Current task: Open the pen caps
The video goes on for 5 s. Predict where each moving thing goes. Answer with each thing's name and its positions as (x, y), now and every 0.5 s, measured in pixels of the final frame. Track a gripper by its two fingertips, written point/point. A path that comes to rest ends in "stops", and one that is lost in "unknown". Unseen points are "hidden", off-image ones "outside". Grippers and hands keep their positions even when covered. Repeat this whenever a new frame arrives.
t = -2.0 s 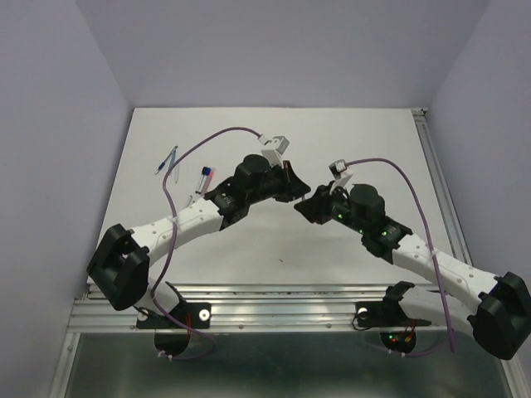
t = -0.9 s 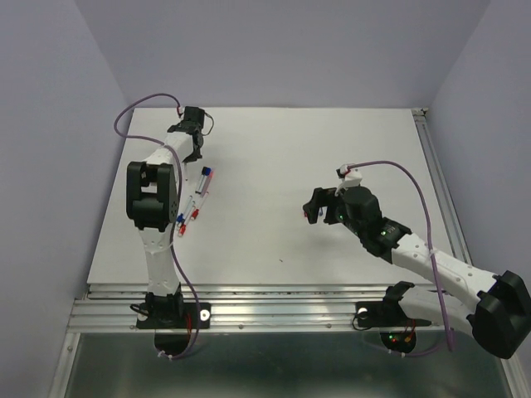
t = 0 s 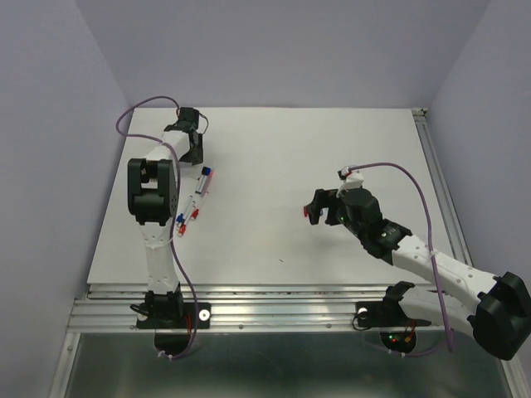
pink highlighter: (207, 182) (207, 182) (207, 182) (207, 182) (207, 182) (210, 183) (214, 183) (228, 178) (243, 172) (278, 211) (283, 212)
pink cap: (212, 172) (212, 172) hidden hidden hidden hidden hidden hidden (247, 158) (285, 198) (288, 202)
robot's left gripper: (174, 163)/(193, 164) (189, 171)/(215, 165) (201, 186)/(225, 183) (205, 179)/(228, 178) (204, 182)/(226, 180) (208, 183)/(226, 181) (214, 181)/(223, 180) (219, 179)/(221, 179) (243, 168)/(245, 168) (279, 206)/(280, 207) (285, 207)/(287, 208)
robot's right gripper: (307, 205)/(333, 201) (306, 207)/(332, 202) (305, 207)/(331, 203) (306, 207)/(331, 203) (306, 208)/(331, 203) (306, 208)/(331, 204) (306, 208)/(331, 204) (306, 208)/(331, 204) (299, 212)/(322, 207) (287, 200)/(306, 198) (284, 193)/(301, 195)

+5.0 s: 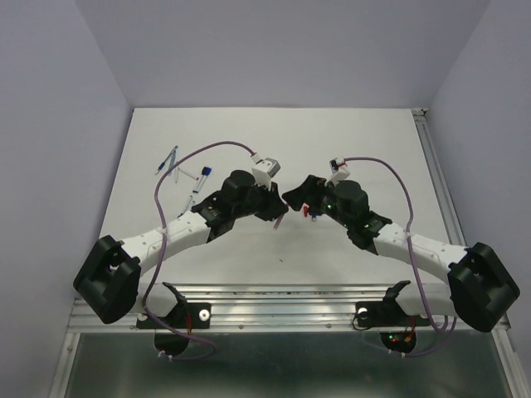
pink highlighter: (283, 212) (286, 213) (291, 214) (283, 225) (274, 236) (266, 240) (259, 227) (251, 213) (241, 200) (209, 177) (175, 178)
pink cap: (288, 202) (290, 202) (296, 202) (316, 180) (335, 157) (343, 149) (335, 180) (326, 210) (323, 225) stops
robot's left gripper: (285, 207)/(287, 208) (287, 208)/(289, 208) (292, 208)/(295, 209) (296, 210)/(296, 210) (287, 203)/(288, 203) (271, 237)/(273, 237) (273, 214)/(275, 214) (255, 207)/(257, 207) (241, 192)/(243, 192) (209, 169)/(211, 168) (172, 172)/(174, 171)
robot's right gripper: (284, 193)/(301, 195) (289, 192)/(290, 193) (292, 195)/(294, 196) (293, 195)/(295, 196) (288, 180)/(291, 181) (342, 140)/(344, 141) (336, 203)/(339, 204) (322, 218)/(325, 219) (322, 216)/(329, 219) (315, 207)/(337, 215) (314, 207)/(336, 213)

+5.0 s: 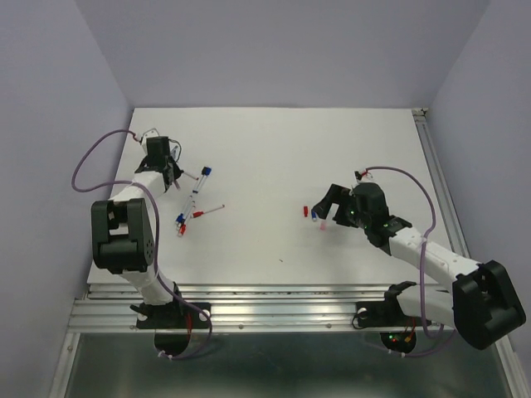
white marker with red end: (208, 211) (208, 211) (208, 211) (208, 211) (208, 211) (208, 211) (208, 211) (212, 209) (219, 204) (222, 201) (223, 199)
light blue highlighter: (172, 163) (180, 160) (190, 156) (200, 152) stops
robot's left gripper: (171, 173)/(173, 172) (159, 175)/(163, 173) (155, 178)/(175, 166) (157, 157)/(177, 143) (192, 169)/(214, 161) (203, 197)/(224, 186) (197, 216)/(215, 199) (198, 212)/(211, 199) (211, 203)/(221, 195) (219, 203)/(229, 197) (224, 200)/(225, 200)

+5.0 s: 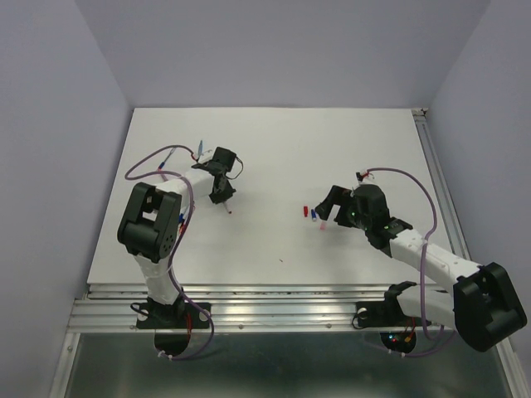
white marker with red end: (223, 199) (247, 200) (272, 203) (279, 208) (279, 207) (277, 206) (268, 200) (263, 223) (258, 227) (247, 205) (222, 200)
red cap: hidden (266, 186) (275, 192) (283, 197) (282, 197) (281, 195) (271, 186) (312, 134) (341, 153) (337, 212) (331, 221)
robot's left gripper: (224, 200)/(225, 200) (247, 197)/(248, 196) (278, 206)/(279, 207) (281, 203)/(282, 203) (280, 203)/(282, 203) (276, 202)/(285, 205) (275, 197)/(276, 197) (269, 219)/(270, 219) (263, 229)/(264, 230) (251, 204)/(252, 204) (224, 196)/(225, 196)
robot's right gripper: (317, 208)/(339, 213) (314, 206)/(334, 208) (290, 188)/(307, 190) (276, 192)/(288, 194) (279, 190)/(280, 191) (278, 188)/(279, 189) (272, 174)/(274, 174) (299, 137)/(301, 138) (345, 141)/(348, 142) (337, 208)/(340, 209) (328, 215)/(334, 218)

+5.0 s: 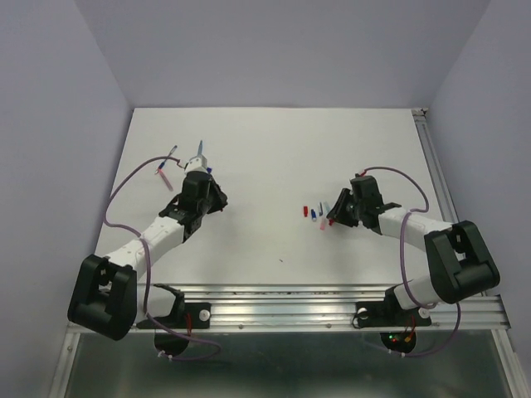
white marker with red end: (222, 200) hidden (183, 152) (179, 158) (181, 169) (181, 169) (181, 169) hidden hidden hidden hidden
robot's left gripper: (224, 196)/(225, 196) (194, 173)/(196, 172) (185, 154)/(186, 153) (181, 163)/(182, 163) (177, 166)/(185, 165) (152, 116)/(179, 108) (177, 117)/(201, 111) (197, 167)/(220, 162) (198, 179)/(221, 176) (202, 180)/(224, 178) (195, 182)/(217, 178)
robot's right gripper: (328, 215)/(334, 218) (321, 207)/(342, 214) (321, 205)/(343, 209) stops

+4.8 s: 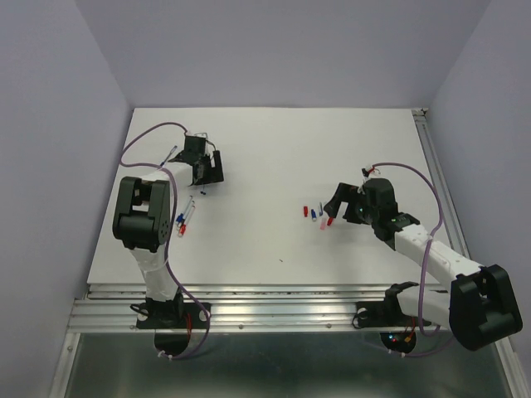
white marker with black cap: (203, 179) (203, 179) (203, 179) (203, 179) (204, 178) (204, 177) (204, 169) (237, 163) (282, 211) stops
robot's left gripper: (197, 182)/(219, 179) (191, 179)/(210, 175) (193, 178)/(206, 175) (195, 179)/(205, 177) (201, 177)/(208, 176) (207, 176)/(207, 176) (205, 167)/(205, 167) (246, 162)/(246, 162) (285, 204)/(285, 204) stops
robot's right gripper: (323, 208)/(346, 212) (323, 208)/(346, 212) (323, 208)/(346, 213) (323, 209)/(346, 213) (323, 209)/(346, 213) (323, 209)/(346, 213) (322, 209)/(345, 213) (314, 195)/(331, 197) (290, 199)/(304, 199) (286, 195)/(298, 196) (287, 193)/(289, 193)

